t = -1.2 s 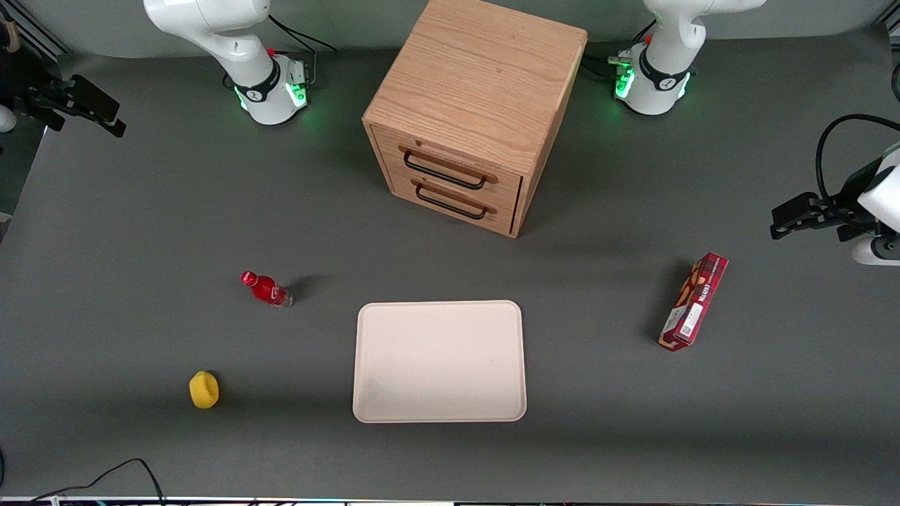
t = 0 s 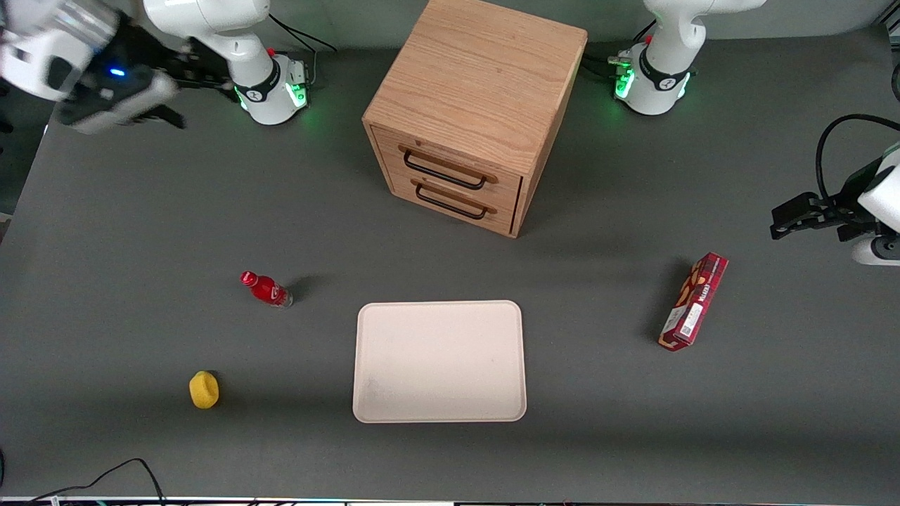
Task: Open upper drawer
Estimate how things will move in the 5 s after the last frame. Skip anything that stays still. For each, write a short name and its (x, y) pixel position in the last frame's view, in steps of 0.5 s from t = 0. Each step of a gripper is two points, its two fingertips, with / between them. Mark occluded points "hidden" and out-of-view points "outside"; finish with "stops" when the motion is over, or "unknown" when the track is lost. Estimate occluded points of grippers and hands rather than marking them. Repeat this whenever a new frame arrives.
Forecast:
upper wooden drawer with black handle: (471, 115) (471, 115) (471, 115) (471, 115) (471, 116) (467, 126) (450, 162) (439, 184) (428, 207) (422, 221) (419, 226)
gripper: (189, 124)/(238, 100) (337, 176)/(370, 136) (404, 212)/(429, 175) (423, 206)/(445, 168) (432, 211)/(455, 174) (430, 224)/(453, 188) (411, 264)/(437, 230) (398, 283)/(425, 250) (381, 313)/(408, 280) (361, 329)/(388, 293) (317, 281)/(350, 232)

